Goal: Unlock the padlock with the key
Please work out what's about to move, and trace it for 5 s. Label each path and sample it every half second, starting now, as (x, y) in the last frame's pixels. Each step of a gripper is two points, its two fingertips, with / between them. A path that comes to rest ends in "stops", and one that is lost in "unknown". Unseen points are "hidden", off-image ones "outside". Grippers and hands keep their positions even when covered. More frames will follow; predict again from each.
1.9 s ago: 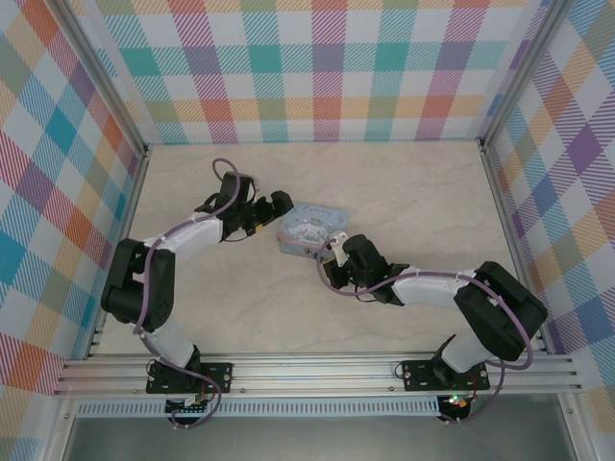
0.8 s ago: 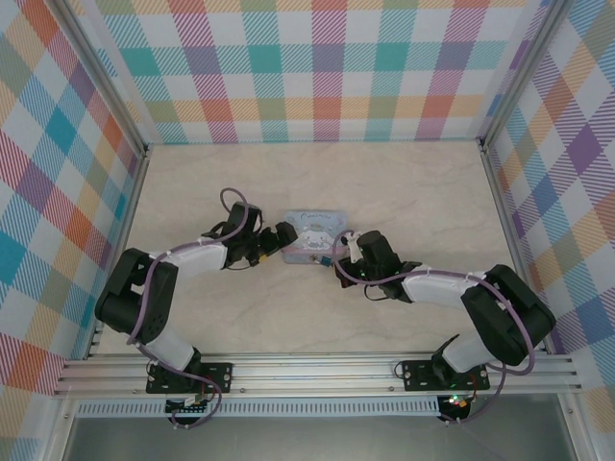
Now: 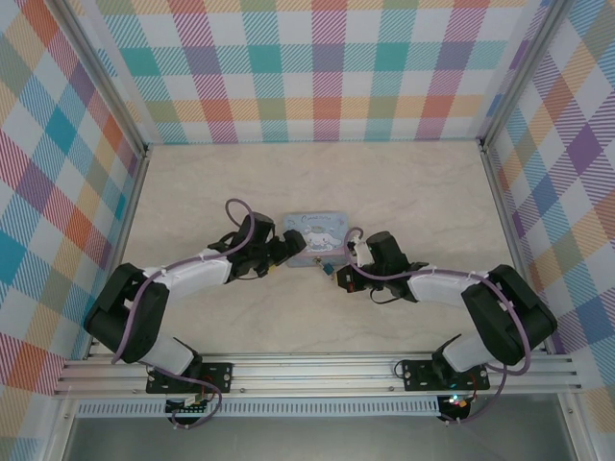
small blue padlock: (326, 267) (326, 270) (321, 272) (319, 269) (323, 258) (323, 258) (323, 258) (323, 257) (324, 257) (325, 256) (329, 252)
small silver key: (333, 277) (332, 280) (322, 282) (316, 278) (317, 264) (317, 264) (317, 264) (317, 264) (317, 265) (318, 266) (322, 261)
robot's left gripper: (277, 262)/(301, 245) (262, 238)/(287, 222) (267, 236)/(290, 219) (284, 240)/(306, 224) (289, 243)/(311, 227) (285, 239)/(307, 222) (281, 240)/(304, 223) (273, 234)/(295, 216) (272, 227)/(295, 209) (272, 230)/(295, 213) (271, 231)/(294, 215)
robot's right gripper: (336, 278)/(336, 278) (334, 280)/(337, 281) (331, 276)/(342, 273) (326, 271)/(338, 267) (333, 249)/(345, 246) (332, 263)/(340, 262) (327, 256)/(333, 255) (325, 251)/(330, 251) (326, 252)/(328, 251) (328, 251)/(328, 251) (335, 246)/(335, 246)

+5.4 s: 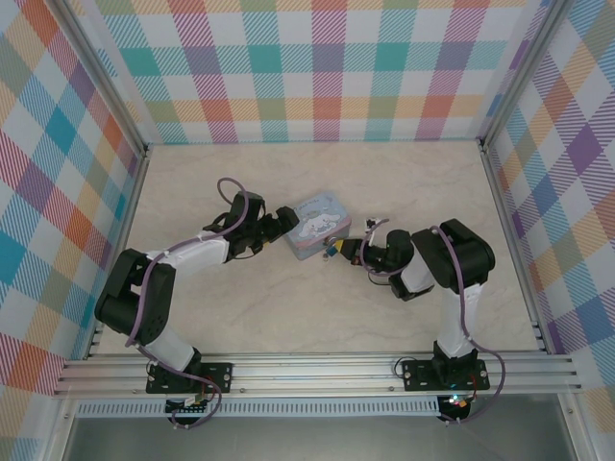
small blue padlock: (332, 248) (345, 243) (352, 270) (353, 295) stops
small silver key: (326, 256) (339, 252) (348, 280) (347, 306) (346, 301) stops
robot's left gripper: (269, 237)/(293, 220) (256, 223)/(282, 209) (234, 223)/(263, 211) (232, 226)/(262, 214) (229, 227)/(259, 216) (205, 222)/(237, 210) (174, 232)/(208, 219) (172, 237)/(206, 225) (174, 242)/(208, 230) (191, 236)/(225, 231) (194, 225)/(226, 222)
robot's right gripper: (337, 243)/(338, 243) (351, 239)/(351, 239) (356, 263)/(357, 263) (358, 288)/(358, 288) (355, 281)/(360, 283) (381, 244)/(394, 246) (415, 237)/(449, 241) (412, 235)/(445, 238) (403, 229)/(433, 229) (404, 219)/(435, 219) (404, 219)/(435, 219)

